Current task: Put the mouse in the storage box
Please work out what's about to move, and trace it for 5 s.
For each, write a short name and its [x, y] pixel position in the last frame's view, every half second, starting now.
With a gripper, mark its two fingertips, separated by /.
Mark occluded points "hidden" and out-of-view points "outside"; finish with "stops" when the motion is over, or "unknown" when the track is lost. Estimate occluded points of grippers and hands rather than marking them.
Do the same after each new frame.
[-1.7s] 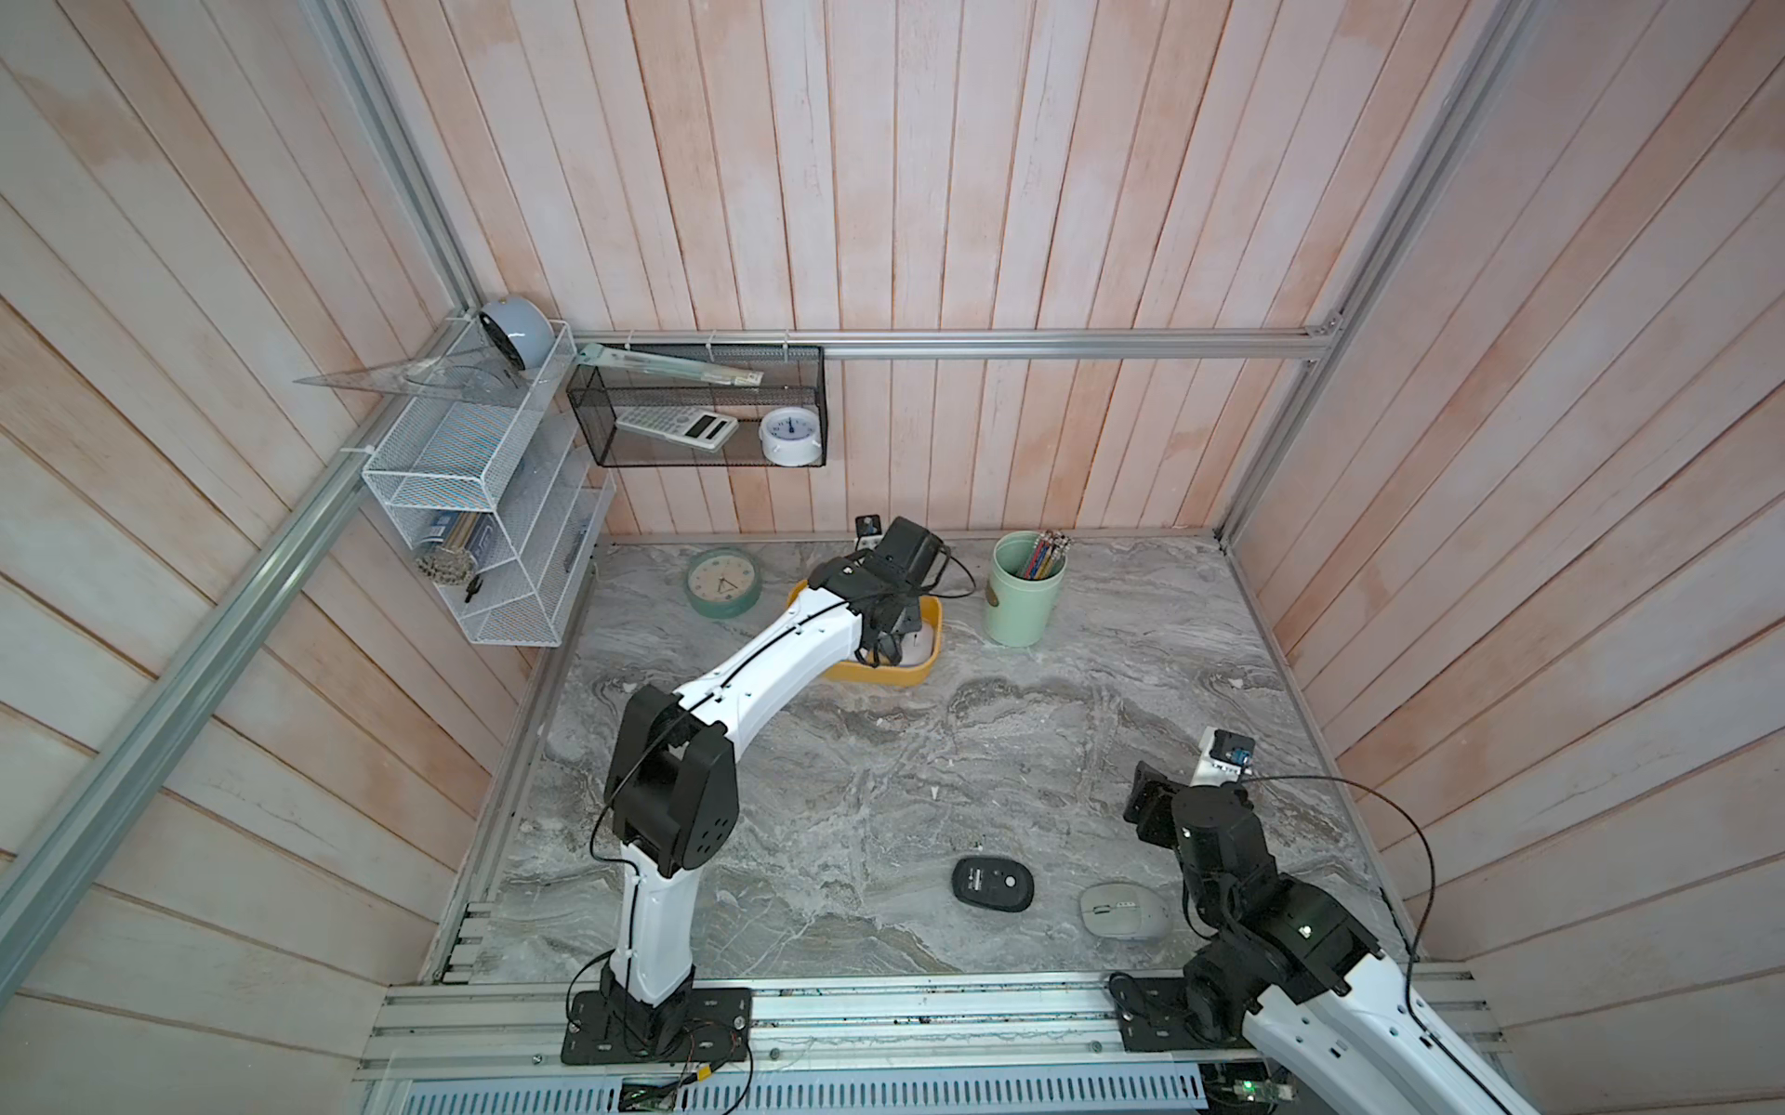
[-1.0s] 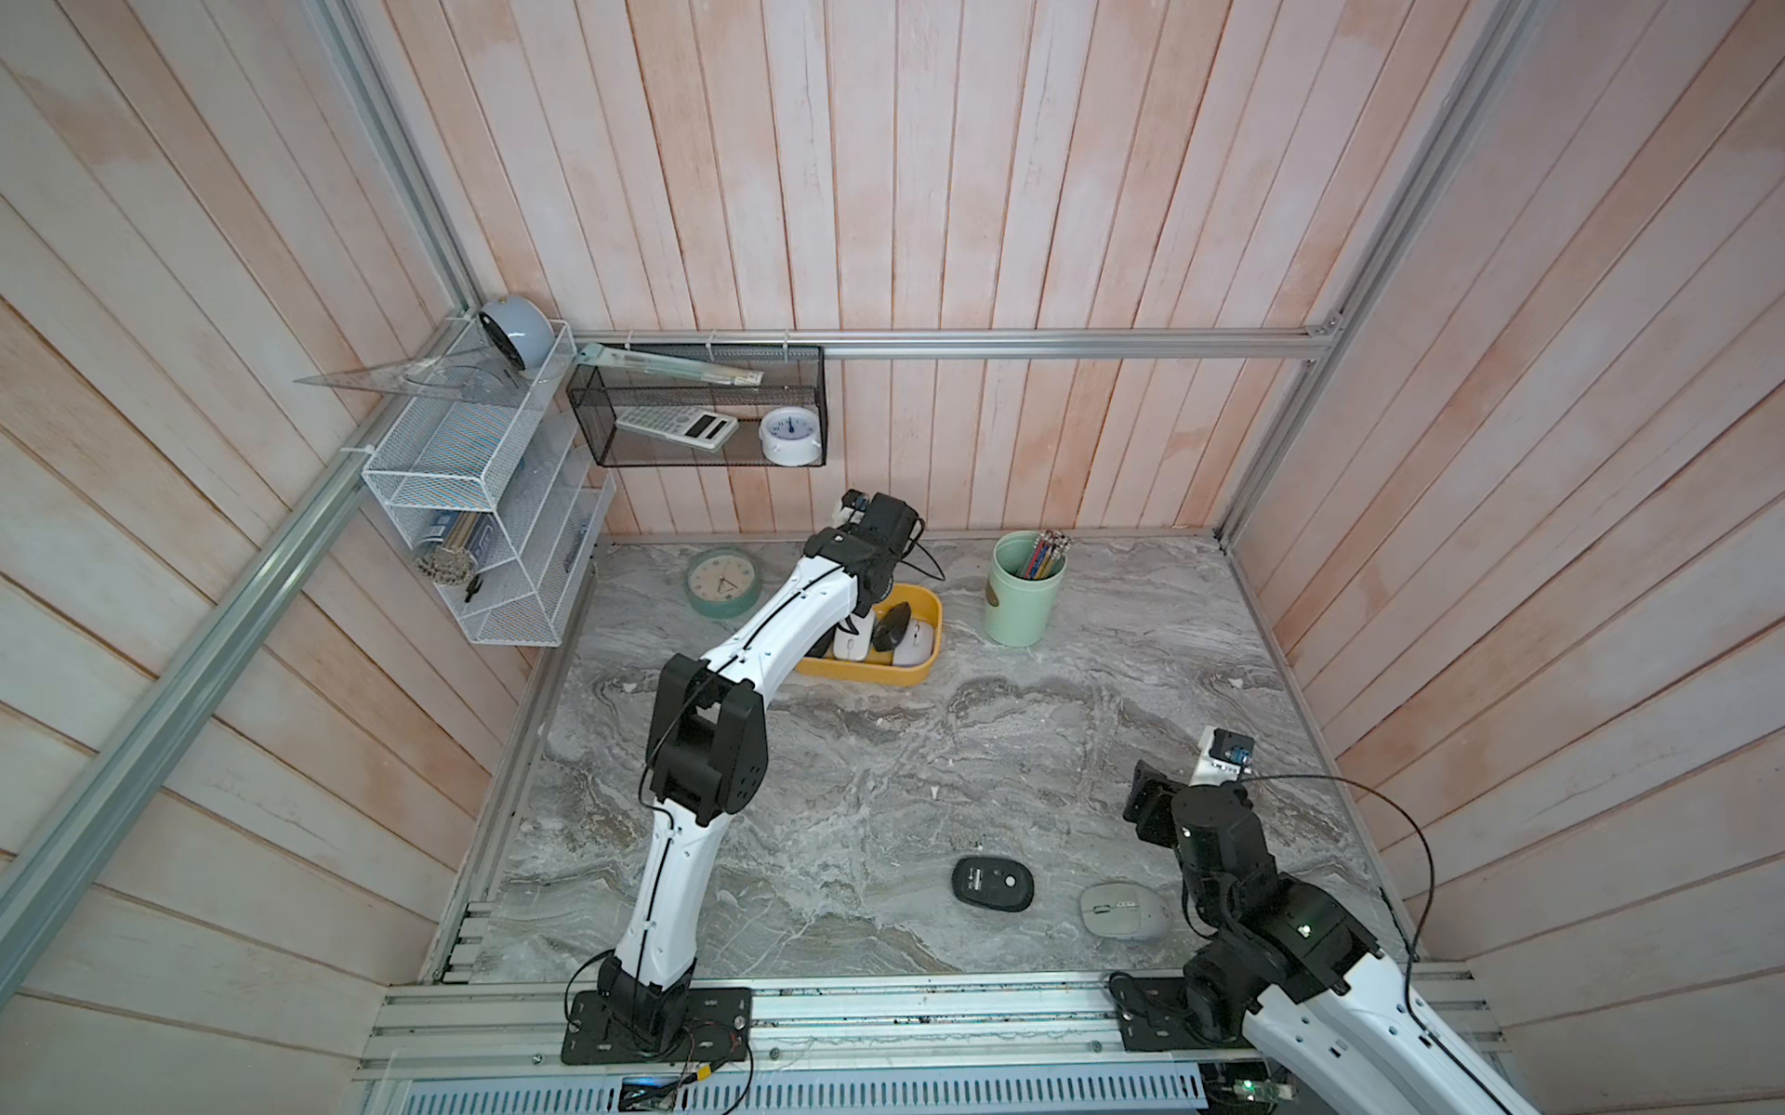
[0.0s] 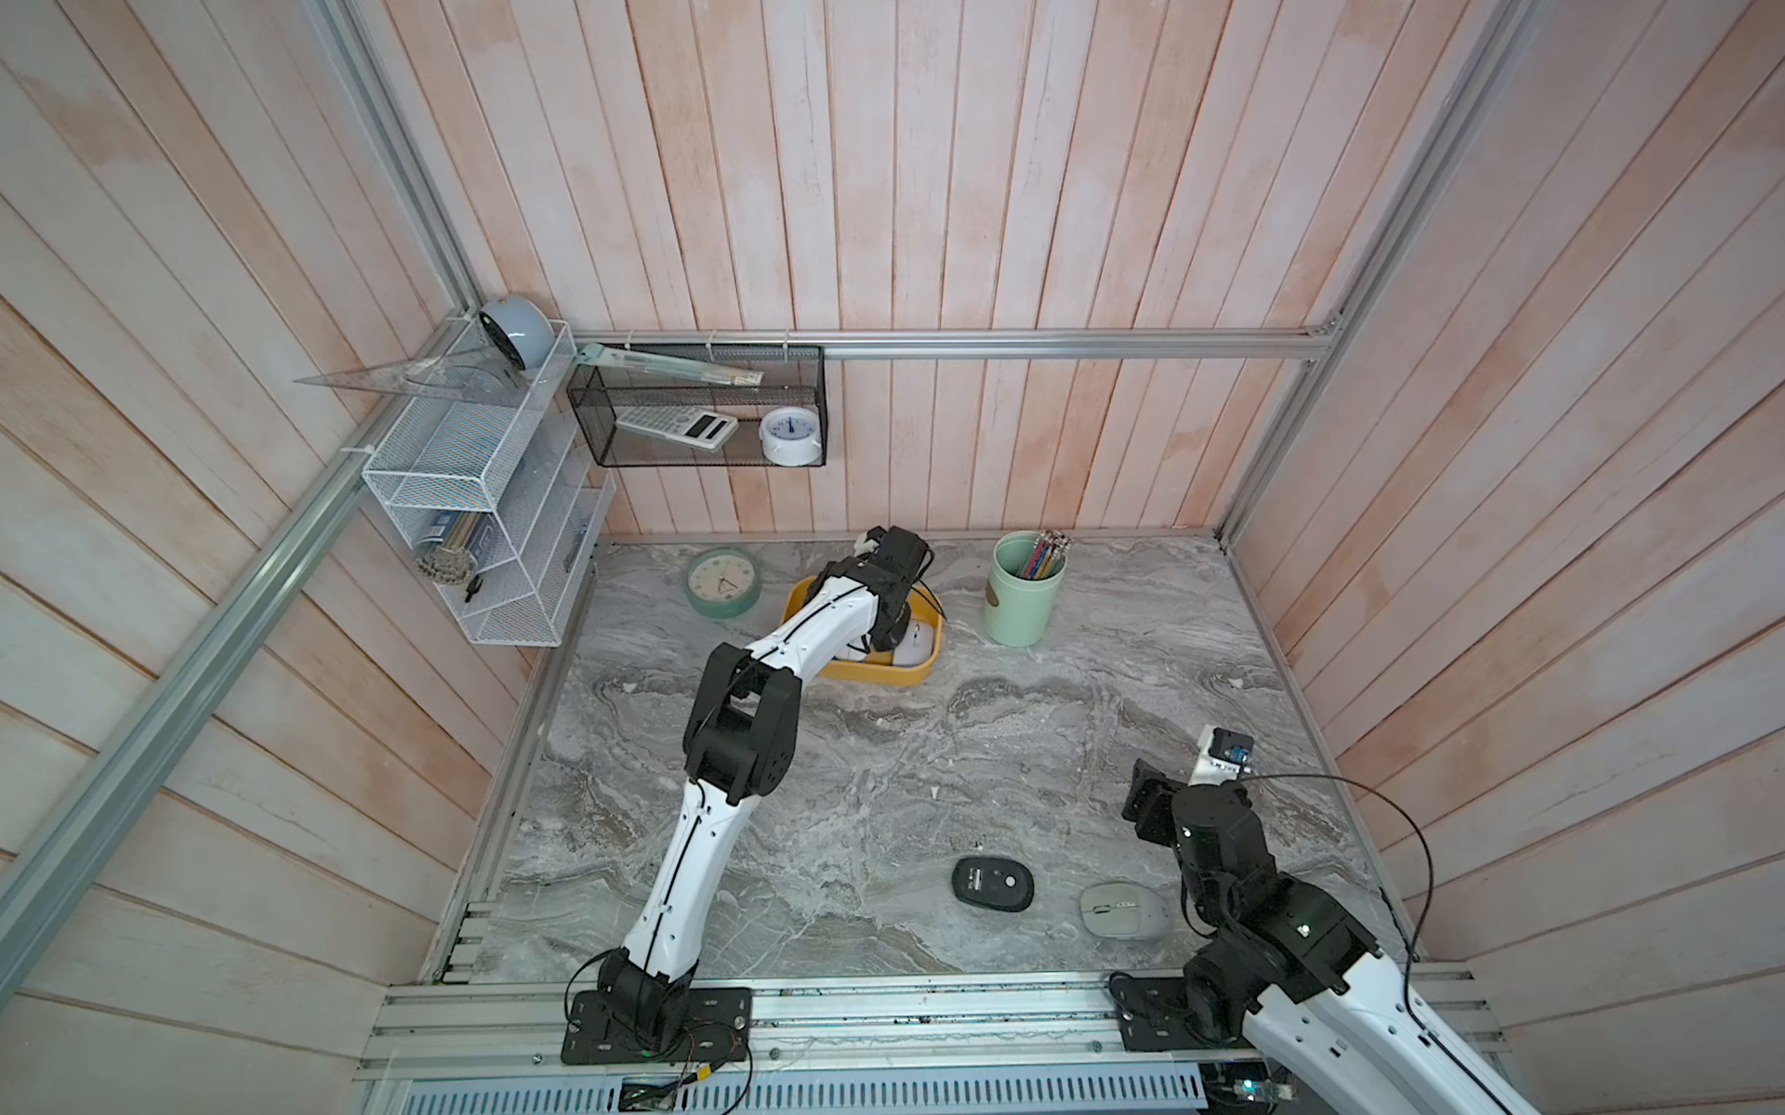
black mouse: [993, 884] [993, 884] [993, 884] [993, 884] [993, 884] [991, 884] [979, 875] [968, 870] [971, 870] [961, 874] [950, 879]
robot's left gripper: [813, 588]/[828, 598] [824, 595]/[853, 613] [810, 605]/[853, 611] [729, 720]/[787, 705] [722, 735]/[780, 718] stops
robot's right gripper: [1137, 763]/[1198, 780] [1137, 764]/[1197, 781] [1118, 774]/[1179, 788] [1055, 818]/[1115, 817] [998, 883]/[1056, 857] [983, 906]/[1039, 872] [963, 900]/[1012, 866] [938, 882]/[994, 851] [956, 876]/[1009, 857] [940, 871]/[995, 855] [945, 856]/[1002, 841]

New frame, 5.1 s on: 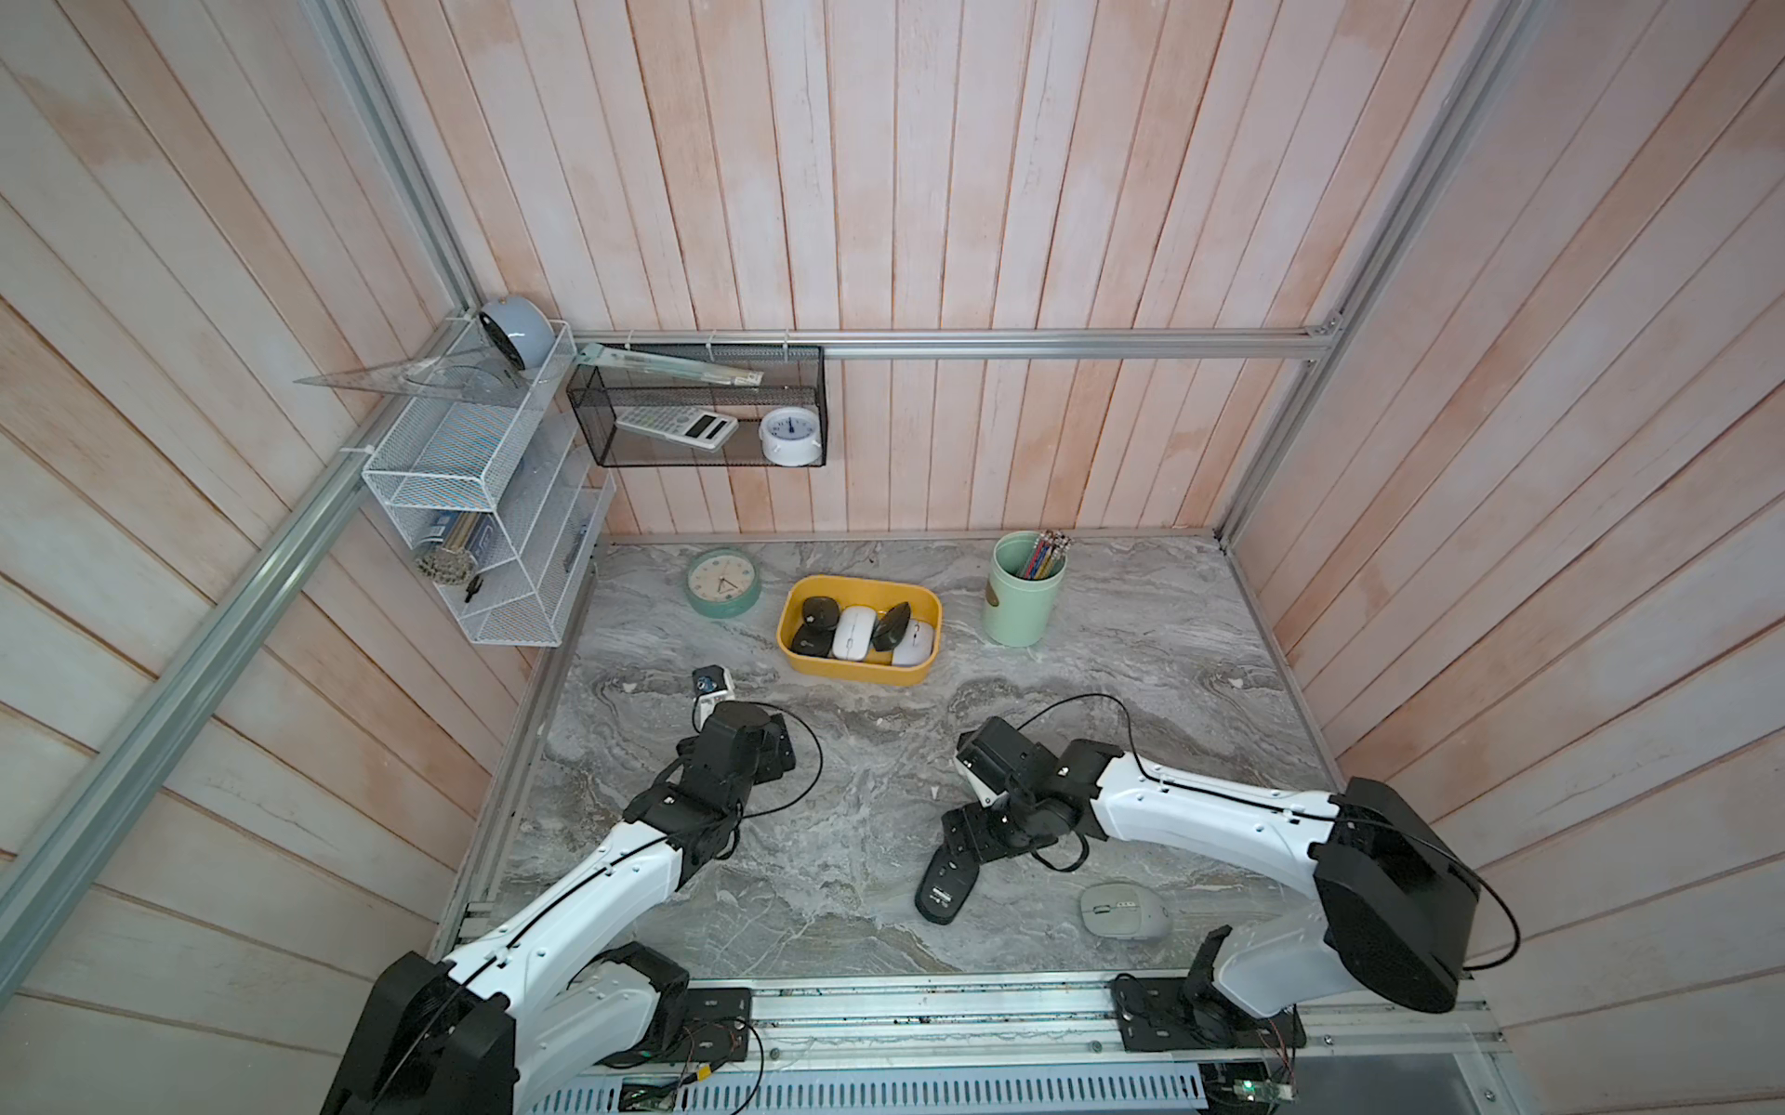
black mouse: [948, 881] [946, 881] [948, 884] [948, 882] [946, 879] [952, 867] [941, 802] [901, 659] [890, 636] stops
robot's left gripper: [718, 737]/[778, 722] [718, 737]/[778, 722] [718, 737]/[778, 722] [718, 737]/[778, 722] [718, 737]/[778, 722] [718, 737]/[777, 721] [704, 734]/[765, 716] [659, 741]/[725, 713] stops
robot's right gripper: [945, 854]/[1001, 838] [940, 869]/[992, 851] [937, 885]/[989, 856] [932, 866]/[989, 856] [930, 874]/[982, 876] [926, 869]/[954, 872] [926, 784]/[951, 779] [906, 650]/[928, 638] [892, 613]/[909, 597] [895, 629]/[916, 603] [877, 636]/[911, 604]

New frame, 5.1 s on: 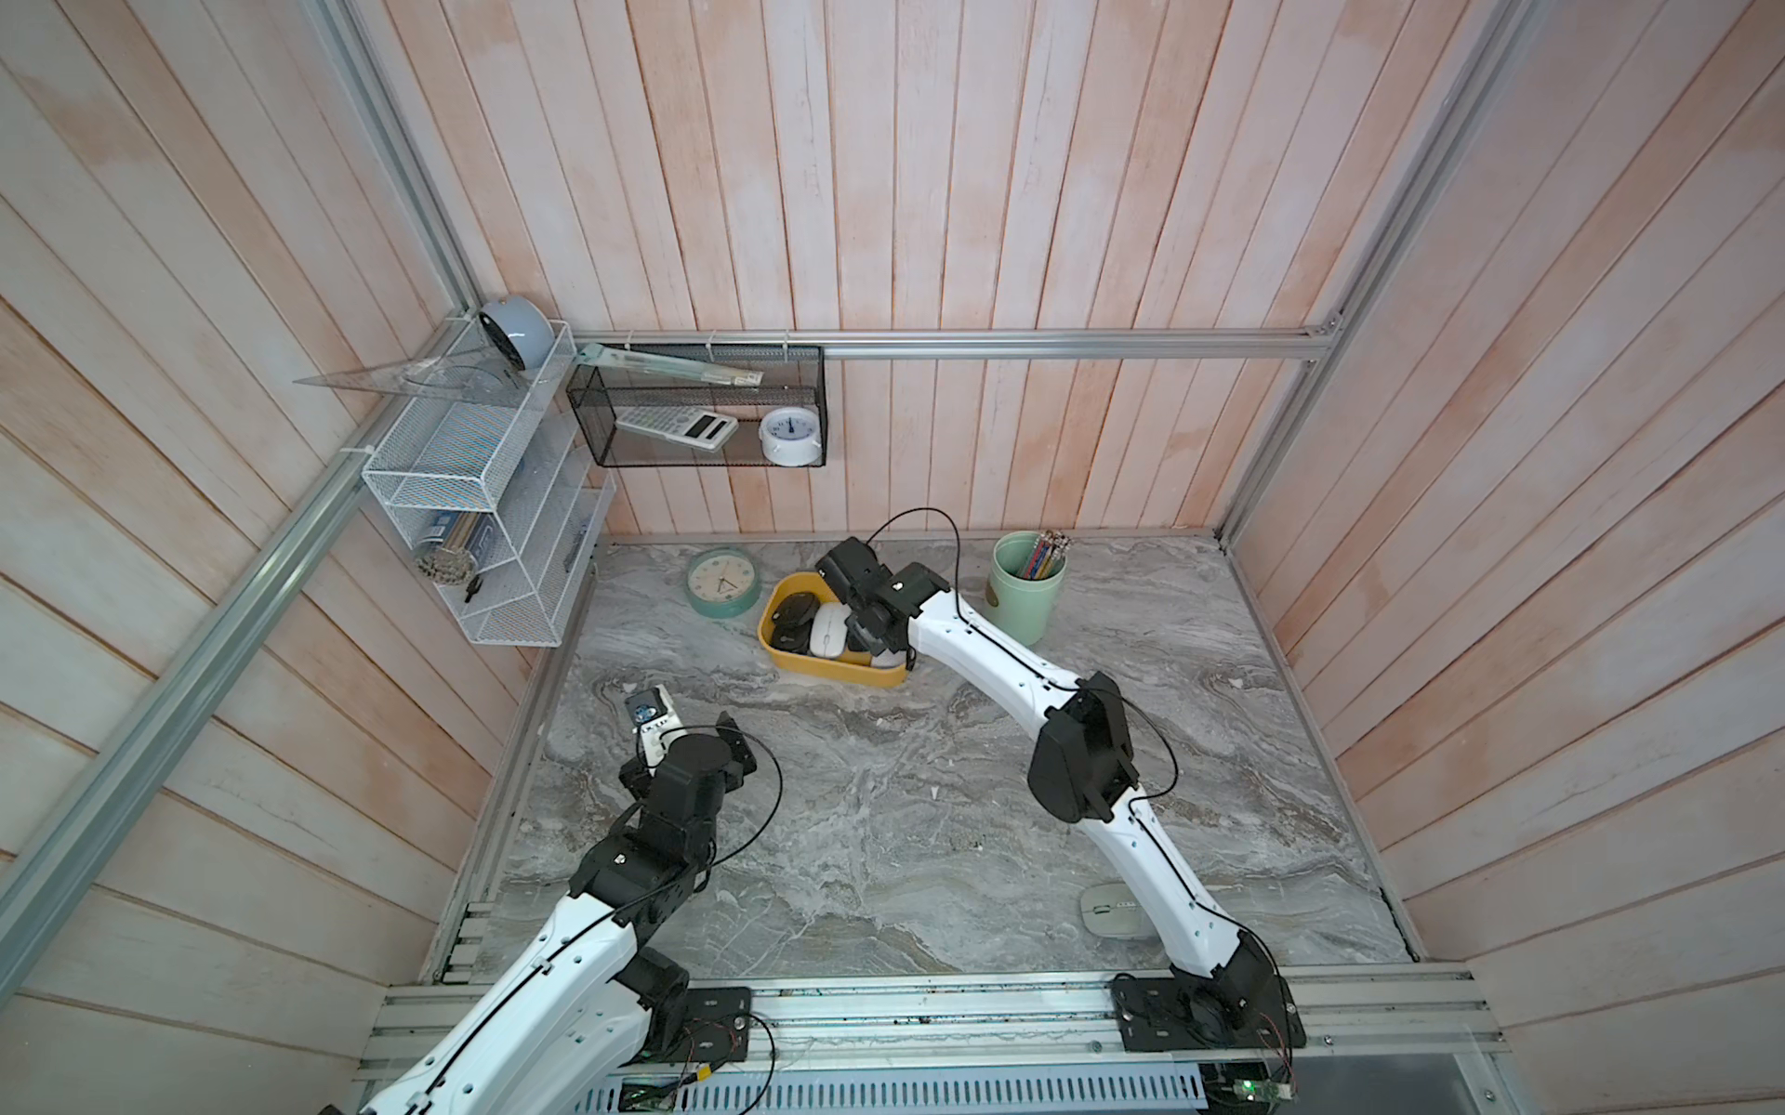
grey mouse: [1121, 909] [1121, 909] [1121, 909] [1121, 909] hidden hidden hidden hidden hidden hidden [828, 630]
robot's left gripper: [659, 746]/[726, 717] [719, 750]/[783, 733] [891, 763]/[958, 790] [1062, 825]/[1112, 896] [1098, 866]/[1135, 946] [1106, 883]/[1132, 942] [1068, 850]/[1096, 896] [913, 683]/[955, 696] [825, 633]/[863, 627] [820, 630]/[862, 625] [777, 621]/[842, 606]
robot's right gripper: [874, 624]/[911, 593] [949, 618]/[1004, 595] [1125, 667]/[1195, 673] [1237, 706]/[1307, 724] [1260, 716]/[1333, 737] [1253, 722]/[1328, 742] [1255, 725]/[1330, 745] [1239, 721]/[1314, 741] [1194, 724]/[1266, 741] [1162, 725]/[1232, 740] [1124, 710]/[1205, 724]

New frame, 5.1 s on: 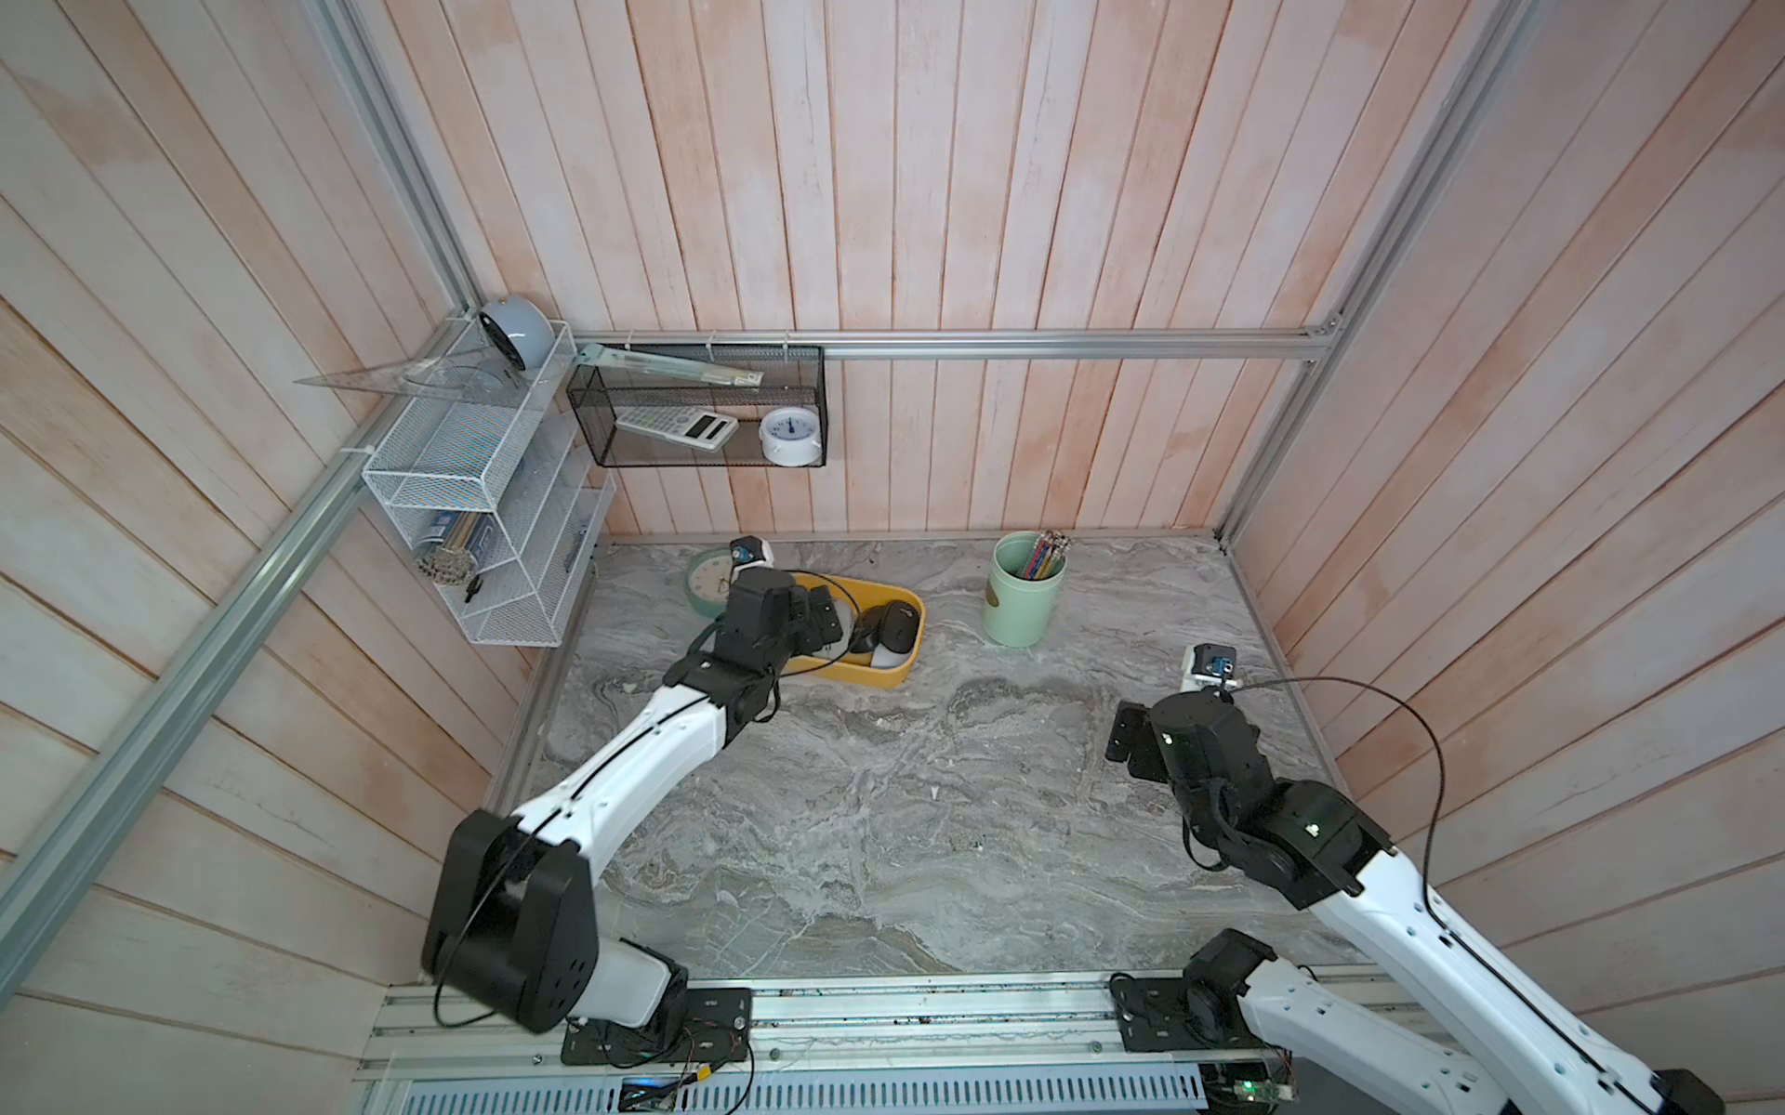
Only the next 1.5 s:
robot's left gripper: [762, 615]/[828, 598] [646, 695]/[718, 668] [610, 709]/[679, 682] [618, 693]/[685, 670]
robot's right gripper: [1121, 705]/[1204, 720] [1132, 678]/[1209, 698] [1110, 663]/[1183, 668] [1142, 688]/[1213, 698]

